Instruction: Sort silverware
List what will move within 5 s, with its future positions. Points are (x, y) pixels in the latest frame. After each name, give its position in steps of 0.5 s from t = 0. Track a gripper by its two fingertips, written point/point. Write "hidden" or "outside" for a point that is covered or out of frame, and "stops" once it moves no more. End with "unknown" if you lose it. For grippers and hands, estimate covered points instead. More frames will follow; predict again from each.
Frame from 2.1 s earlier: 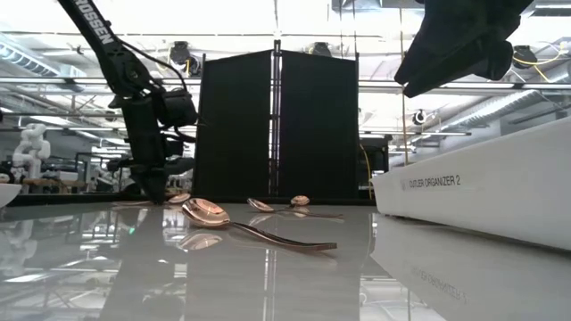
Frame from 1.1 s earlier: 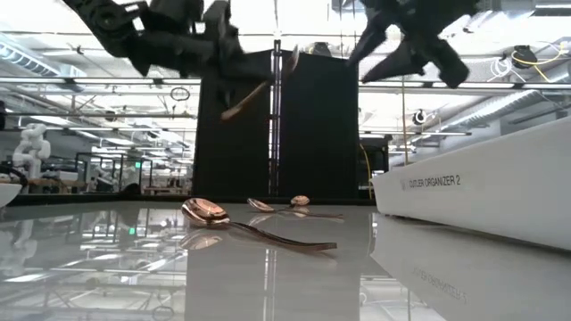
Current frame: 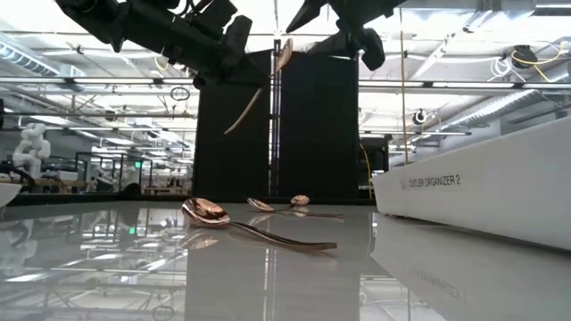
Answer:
copper spoon: (262, 84) (266, 84) (271, 84) (302, 84) (440, 83) (528, 79) hidden hidden hidden hidden hidden
robot's left gripper: (268, 81)/(269, 81) (268, 82)/(268, 82) (267, 84)/(268, 83) (248, 90)/(251, 89) (212, 110)/(212, 109) (215, 100)/(212, 98) (215, 99)/(211, 97) (215, 99)/(211, 97) (214, 98)/(210, 95) (220, 110)/(212, 108) (294, 176)/(287, 180)
robot's right gripper: (288, 30)/(307, 51) (275, 41)/(293, 62) (286, 59)/(288, 60) (310, 52)/(310, 52) (390, 61)/(390, 61) (525, 91)/(525, 91) outside outside outside (439, 75)/(450, 88) (386, 44)/(391, 60)

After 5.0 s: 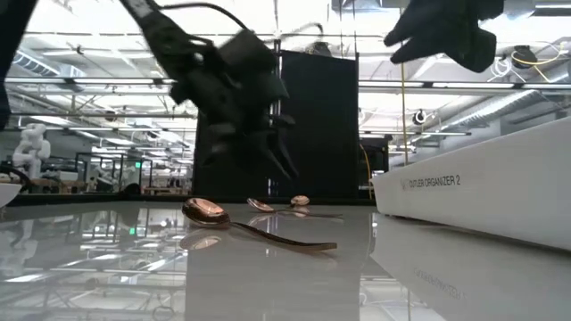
copper spoon: (288, 210) (288, 210) (286, 210) (291, 179) (296, 147) (299, 122) (297, 122) (298, 122) (307, 114) (403, 115) (506, 129)
robot's left gripper: (294, 176)/(287, 180) (292, 213)/(284, 215) (283, 215)/(282, 216) (289, 140)/(288, 140) (293, 126)/(292, 127) (300, 121)/(299, 122) (302, 118)/(301, 119) (296, 119)/(295, 120) (304, 114)/(294, 123) (245, 106)/(228, 108) (242, 75)/(226, 61)
robot's right gripper: (386, 44)/(391, 60) (393, 72)/(398, 84) (386, 62)/(391, 76) (370, 82)/(380, 95) (341, 109)/(356, 128) (320, 95)/(334, 117) (309, 119)/(320, 137) (315, 126)/(316, 127) (319, 114)/(319, 115) (405, 121)/(405, 121) outside

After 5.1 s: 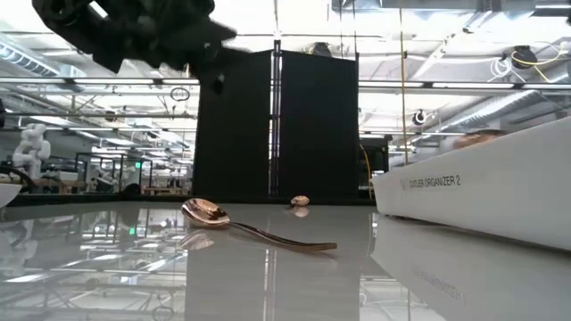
copper spoon: (247, 227) (247, 227) (247, 227) (247, 227) (247, 227) (247, 227) (247, 227) (251, 227) (267, 202) (299, 130) (338, 41)
robot's left gripper: (247, 56)/(233, 37) (253, 16)/outside outside outside outside (241, 24)/outside (264, 194)/(221, 196) (240, 230)/(214, 233) (244, 215)/(243, 215) (289, 122)/(288, 122) (322, 42)/(322, 43)
robot's right gripper: outside outside outside outside outside (550, 42)/(562, 63) (532, 46)/(542, 66) (516, 56)/(528, 72) (501, 64)/(513, 78) (470, 73)/(484, 88) outside/(405, 12)

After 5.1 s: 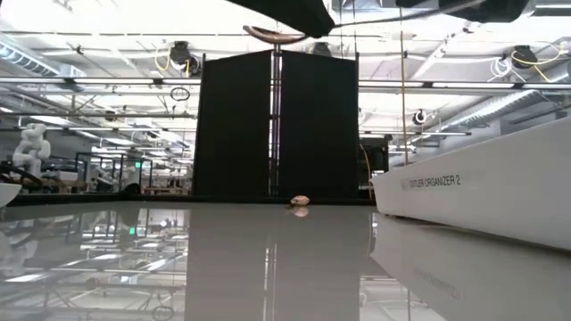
copper spoon: (346, 23) (332, 1) (316, 2) (407, 37) (517, 91) hidden hidden hidden hidden hidden hidden
robot's left gripper: (321, 33)/(321, 33) outside outside outside/(318, 12) (265, 35)/(257, 37) (261, 35)/(254, 27) (265, 34)/(258, 26) (266, 34)/(260, 27) (287, 82)/(288, 75) (289, 167)/(300, 162) (289, 194)/(300, 193)
robot's right gripper: outside/(401, 6) outside outside (405, 59)/(405, 59) outside outside outside outside (557, 45)/(568, 55) (505, 31)/(513, 37) (515, 42)/(521, 47)

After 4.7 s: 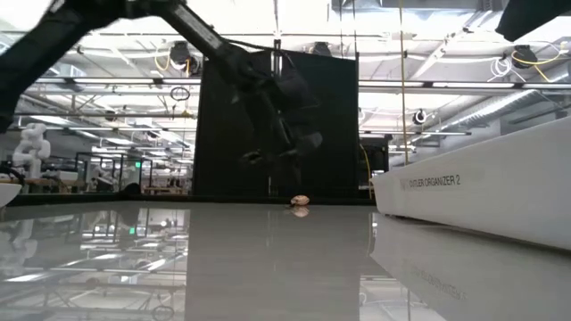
robot's left gripper: (287, 185)/(298, 183) (283, 196)/(295, 196) (275, 202)/(286, 202) (273, 204)/(283, 204) (276, 198)/(286, 198) (285, 202)/(295, 203) (250, 203)/(259, 206) (299, 186)/(311, 184) (294, 191)/(307, 189) (279, 172)/(289, 170) (205, 117)/(212, 114)
robot's right gripper: (502, 34)/(508, 40) (522, 40)/(528, 45) (545, 34)/(549, 40) (553, 28)/(556, 36) (554, 27)/(557, 35) (554, 26)/(557, 34) (556, 23)/(558, 32) (555, 22)/(556, 31) (557, 19)/(557, 29) (493, 19)/(496, 27) (324, 83)/(331, 87)

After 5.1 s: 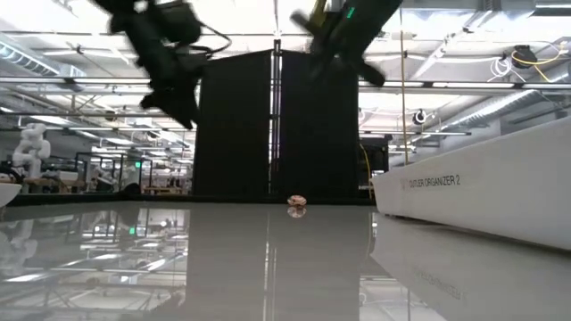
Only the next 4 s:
copper spoon: (297, 202) (297, 202) (297, 202) (297, 202) (308, 163) (372, 78) (492, 67) (560, 111) hidden
robot's left gripper: (191, 127)/(199, 122) (206, 105)/(203, 92) (203, 105)/(199, 92) (202, 103)/(197, 90) (207, 112)/(206, 101) (233, 96)/(231, 86) (249, 83)/(246, 75) (248, 81)/(244, 73) (248, 79)/(244, 70)
robot's right gripper: (303, 93)/(310, 98) (287, 179)/(294, 181) (292, 200)/(299, 201) (295, 210)/(298, 210) (291, 166)/(291, 166) (356, 78)/(356, 78) (473, 66)/(473, 66) outside outside

